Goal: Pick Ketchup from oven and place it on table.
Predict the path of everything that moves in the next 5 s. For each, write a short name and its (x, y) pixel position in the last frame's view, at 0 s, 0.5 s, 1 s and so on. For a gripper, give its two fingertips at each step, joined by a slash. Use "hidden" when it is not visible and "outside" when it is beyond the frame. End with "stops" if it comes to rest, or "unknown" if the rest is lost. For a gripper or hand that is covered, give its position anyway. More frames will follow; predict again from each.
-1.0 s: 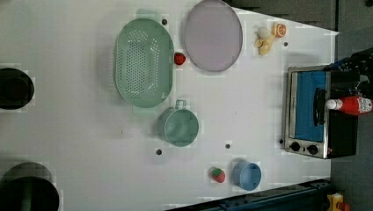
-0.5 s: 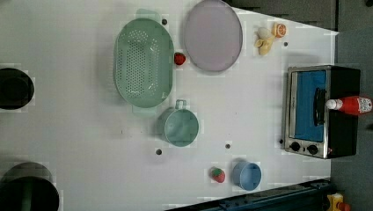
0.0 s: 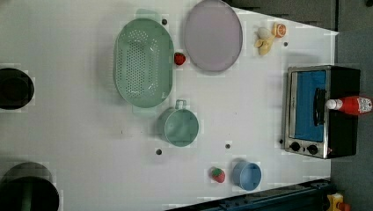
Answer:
red ketchup bottle: (353, 105) (353, 105) (352, 106) (352, 108) (351, 108) (349, 101) (352, 104) (365, 107) hidden (347, 84) (295, 93)
black robot gripper: outside outside outside outside (361, 96)/(359, 120) (359, 92)/(356, 114) (362, 95)/(359, 116) outside outside (339, 69)/(356, 92) (286, 79)/(305, 97)

